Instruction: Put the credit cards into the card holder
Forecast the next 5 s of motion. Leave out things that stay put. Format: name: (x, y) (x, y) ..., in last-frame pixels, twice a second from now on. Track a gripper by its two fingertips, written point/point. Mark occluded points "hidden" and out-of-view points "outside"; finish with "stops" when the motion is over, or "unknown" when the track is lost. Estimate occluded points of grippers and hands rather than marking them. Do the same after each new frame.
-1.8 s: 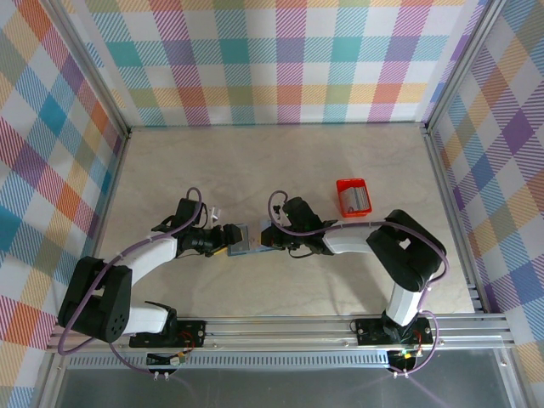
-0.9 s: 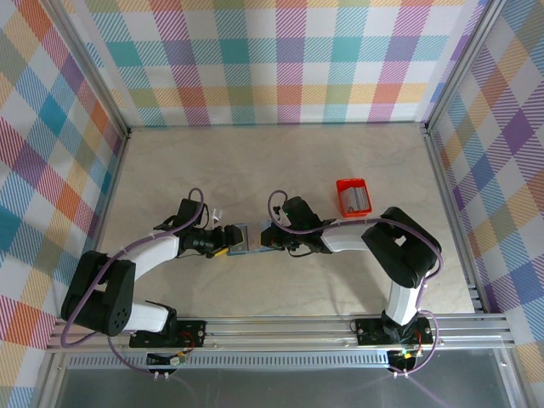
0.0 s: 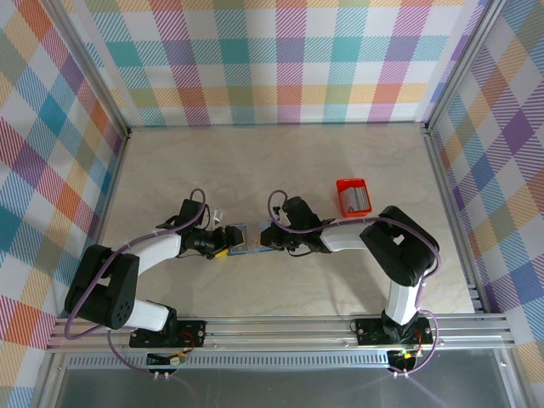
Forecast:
pale pink credit card: (256, 237) (256, 237) (255, 237) (253, 237) (250, 238) (247, 238) (244, 238) (241, 239) stops
robot's left gripper: (227, 249)/(242, 242) (227, 249)/(242, 242) (227, 249)/(242, 242) (227, 249)/(242, 242) (228, 248)/(242, 242) (228, 248)/(242, 242) (228, 248)/(242, 242) (229, 248)/(241, 243) (226, 243)/(237, 238) (224, 249)/(230, 246) (225, 250)/(231, 247)
robot's right gripper: (261, 241)/(261, 241) (260, 241)/(260, 241) (262, 243)/(262, 243) (262, 242)/(262, 242) (258, 243)/(258, 243) (254, 243)/(254, 243) (249, 245)/(249, 245) (246, 245)/(248, 245) (250, 246)/(256, 247) (247, 233)/(251, 234) (246, 236)/(251, 236)

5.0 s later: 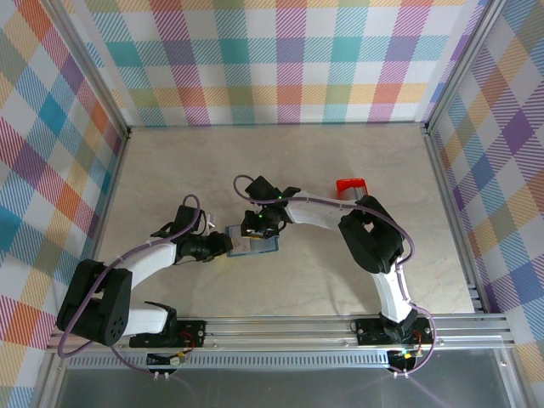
blue card holder: (252, 239) (252, 239) (252, 239) (252, 239) (249, 235) (250, 236) (250, 236) (250, 236) (252, 236) (267, 234) (289, 232)
pale pink credit card: (240, 240) (240, 240) (240, 240) (240, 240) (237, 238) (238, 238) (238, 238) (238, 238) (240, 237) (255, 235) (277, 232)
robot's left gripper: (225, 250)/(231, 247) (225, 249)/(232, 246) (227, 249)/(233, 246) (227, 250)/(234, 247) (228, 250)/(234, 247) (225, 245)/(232, 242) (217, 238)/(229, 232) (209, 237)/(225, 226) (208, 239)/(224, 227) (213, 239)/(227, 229) (228, 238)/(242, 229)
robot's right gripper: (246, 236)/(252, 236) (246, 239)/(252, 239) (245, 240)/(251, 241) (243, 240)/(250, 241) (240, 237)/(247, 237) (245, 234)/(254, 234) (270, 218)/(283, 216) (262, 225)/(275, 221) (276, 229)/(284, 225) (297, 226)/(297, 226) (320, 231)/(322, 231)

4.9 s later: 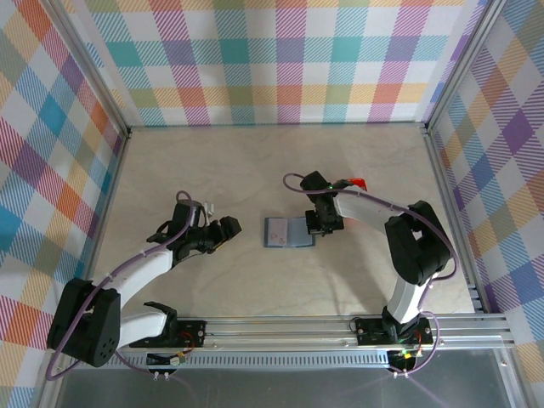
robot's left gripper: (226, 238)/(240, 229) (236, 228)/(246, 221) (253, 229)/(262, 224) (258, 224)/(267, 219) (262, 224)/(270, 220) (266, 224)/(272, 221) (266, 226)/(268, 226) stops
robot's right gripper: (320, 231)/(321, 231) (304, 215)/(314, 215) (285, 219)/(294, 220) (282, 220)/(290, 221) (280, 218)/(288, 218) (284, 222)/(293, 222) (284, 223)/(292, 224) (283, 222)/(291, 223) (280, 224)/(289, 224) (279, 223)/(287, 223) (293, 213)/(306, 214)

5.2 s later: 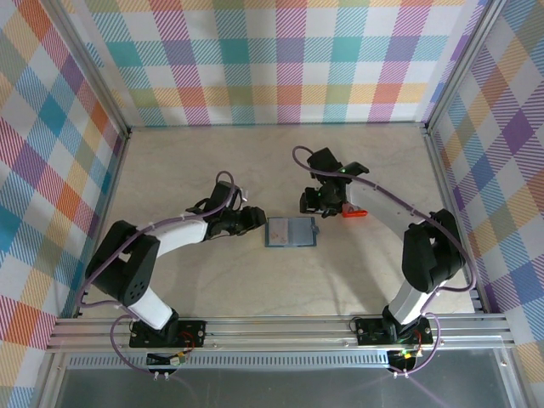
blue card holder: (291, 232) (291, 232) (291, 232) (291, 232) (291, 232) (291, 232) (291, 232) (292, 232) (295, 232) (302, 231) (303, 230)
pale pink credit card: (279, 232) (279, 232) (279, 232) (279, 232) (279, 232) (279, 232) (279, 232) (280, 232) (283, 231) (291, 228) (292, 227)
robot's left gripper: (257, 224)/(265, 221) (251, 225)/(261, 220) (250, 228)/(260, 223) (247, 230)/(258, 226) (256, 235)/(271, 230) (261, 230)/(277, 226) (263, 231)/(278, 228) (267, 231)/(282, 228) (269, 232)/(284, 227) (280, 223)/(293, 216) (284, 220)/(295, 214)
robot's right gripper: (307, 211)/(320, 211) (310, 228)/(322, 226) (317, 226)/(325, 225) (326, 227)/(326, 227) (325, 230)/(325, 230) (323, 230)/(323, 230) (323, 230)/(323, 230) (323, 230)/(323, 230) (323, 230)/(323, 230) (319, 231)/(319, 231) (317, 231)/(317, 231)

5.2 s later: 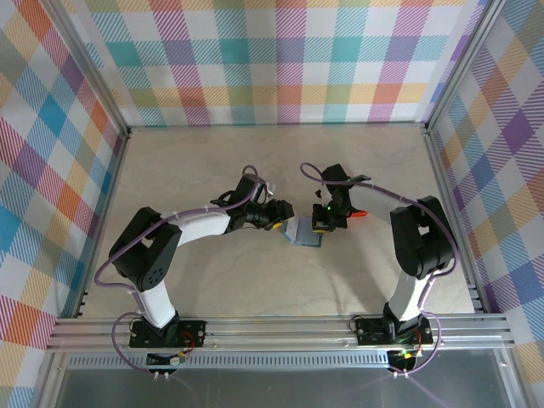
blue card holder: (303, 230) (302, 229) (294, 230) (287, 231) (282, 232) (281, 233) (280, 233) (280, 233) (284, 233) (291, 234) (291, 234)
pale pink credit card: (292, 227) (292, 225) (286, 227) (279, 228) (275, 229) hidden hidden hidden hidden hidden hidden
robot's left gripper: (285, 220)/(294, 216) (286, 221)/(289, 220) (282, 223)/(282, 223) (270, 223)/(270, 223) (268, 223)/(270, 223) (288, 226)/(298, 226) (269, 214)/(288, 213) (243, 228)/(267, 220) (268, 224)/(285, 216) (287, 225)/(304, 219) (291, 229)/(307, 223)
robot's right gripper: (316, 231)/(316, 231) (316, 231)/(316, 231) (312, 229)/(312, 229) (304, 228)/(304, 228) (308, 229)/(308, 229) (308, 229)/(308, 229) (310, 229)/(310, 229) (310, 229)/(310, 229) (309, 229)/(310, 229) (310, 227)/(311, 227) (310, 227)/(317, 228)

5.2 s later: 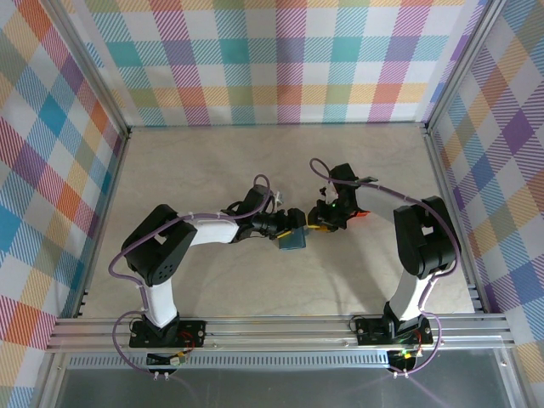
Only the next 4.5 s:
robot's left gripper: (291, 229)/(307, 224) (291, 230)/(306, 224) (291, 229)/(306, 224) (273, 219)/(283, 216) (278, 228)/(278, 228) (284, 230)/(284, 230) stops
robot's right gripper: (310, 227)/(317, 229) (312, 225)/(317, 227) (314, 227)/(314, 227) (315, 228)/(315, 228) (315, 228)/(315, 228) (315, 228)/(315, 228) (314, 228)/(314, 228) (307, 226)/(307, 226) (299, 227)/(299, 227) (297, 230)/(297, 230)

